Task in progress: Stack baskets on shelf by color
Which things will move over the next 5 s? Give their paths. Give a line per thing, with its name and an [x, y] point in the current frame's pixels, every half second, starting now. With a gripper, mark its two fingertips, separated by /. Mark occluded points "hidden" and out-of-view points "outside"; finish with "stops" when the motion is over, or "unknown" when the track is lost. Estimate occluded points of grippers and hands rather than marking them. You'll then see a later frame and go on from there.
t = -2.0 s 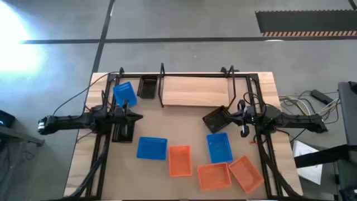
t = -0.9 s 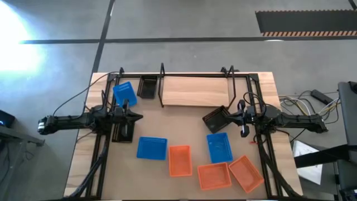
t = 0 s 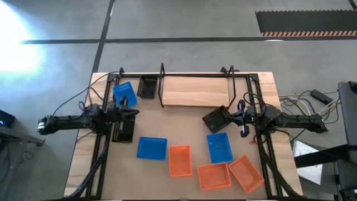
orange plastic basket: [180, 161] [180, 161] [180, 161] [180, 161] [180, 161] [182, 159] [190, 149] [184, 97] [174, 92] [171, 90] [172, 90]
robot's left gripper: [141, 112]/[141, 112] [149, 112]/[149, 112] [173, 136]/[173, 136] [186, 171]/[186, 171] [179, 175]/[180, 183] [182, 171]/[182, 176] [192, 160]/[192, 160] [185, 109]/[185, 109] [175, 102]/[175, 102] [174, 100]/[174, 101] [174, 97]/[174, 101]

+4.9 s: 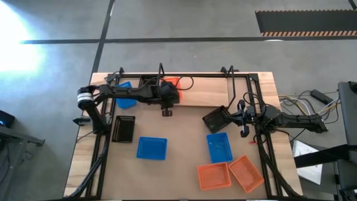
black plastic basket: [218, 119] [218, 119] [218, 119] [218, 119] [218, 119] [218, 119] [218, 119] [215, 119] [210, 116] [200, 92] [195, 85]
robot's left gripper: [174, 98]/[174, 101] [174, 97]/[174, 99] [174, 98]/[174, 98] [174, 95]/[174, 97] [187, 107]/[186, 113] [207, 123]/[206, 129] [208, 121]/[206, 126] [207, 128]/[207, 128] [206, 130]/[206, 130] [198, 100]/[198, 100] [195, 95]/[195, 95]

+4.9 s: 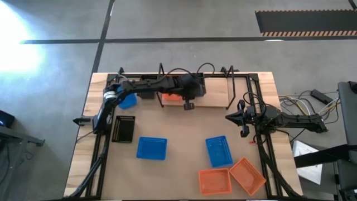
blue plastic basket: [219, 151] [219, 151] [219, 151] [219, 151] [219, 151] [219, 151] [219, 151] [219, 151] [215, 144] [212, 137] [215, 128]
robot's left gripper: [195, 94]/[195, 94] [193, 97]/[193, 97] [193, 97]/[193, 98] [195, 95]/[195, 99] [205, 129]/[204, 133] [212, 145]/[212, 151] [220, 157]/[219, 167] [220, 157]/[219, 167] [216, 151]/[216, 160] [216, 149]/[216, 153] [211, 149]/[211, 149]

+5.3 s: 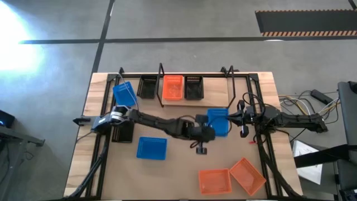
blue plastic basket: [218, 122] [217, 103] [217, 95] [217, 93] [216, 92] [215, 93] [215, 92] [216, 89] stops
robot's left gripper: [212, 133]/[212, 133] [212, 113]/[212, 113] [213, 108]/[213, 108] [212, 102]/[212, 102] [213, 100]/[213, 102] [214, 102]/[214, 105] [214, 103]/[214, 105] [217, 101]/[218, 102] [220, 101]/[220, 103] [204, 120]/[204, 122] [171, 149]/[171, 151]

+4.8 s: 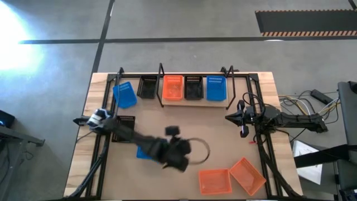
black plastic basket: [123, 129] [123, 129] [123, 129] [123, 129] [130, 133] [161, 124] [180, 96] [192, 80] [193, 84] [193, 86] [193, 88]
robot's left gripper: [186, 141]/[186, 143] [146, 154]/[147, 156] [125, 140]/[127, 147] [123, 139]/[124, 144] [128, 147]/[128, 147] [169, 138]/[169, 138] [197, 99]/[197, 99] [193, 92]/[193, 92] [194, 94]/[194, 94] [196, 91]/[197, 94] [196, 93]/[196, 96]

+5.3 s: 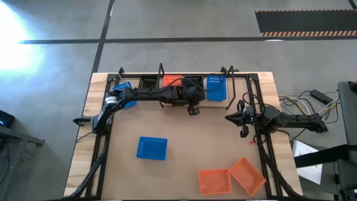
orange plastic basket: [215, 181] [215, 181] [215, 181] [215, 181] [215, 181] [215, 181] [212, 173] [195, 135] [176, 91] [174, 83] [177, 86]
robot's left gripper: [197, 93]/[197, 95] [198, 95]/[199, 95] [193, 106]/[193, 106] [192, 154]/[192, 154] [197, 171]/[194, 174] [203, 178]/[198, 181] [201, 178]/[201, 178] [185, 146]/[185, 146] [168, 94]/[168, 94] [170, 96]/[170, 96] [170, 95]/[170, 96]

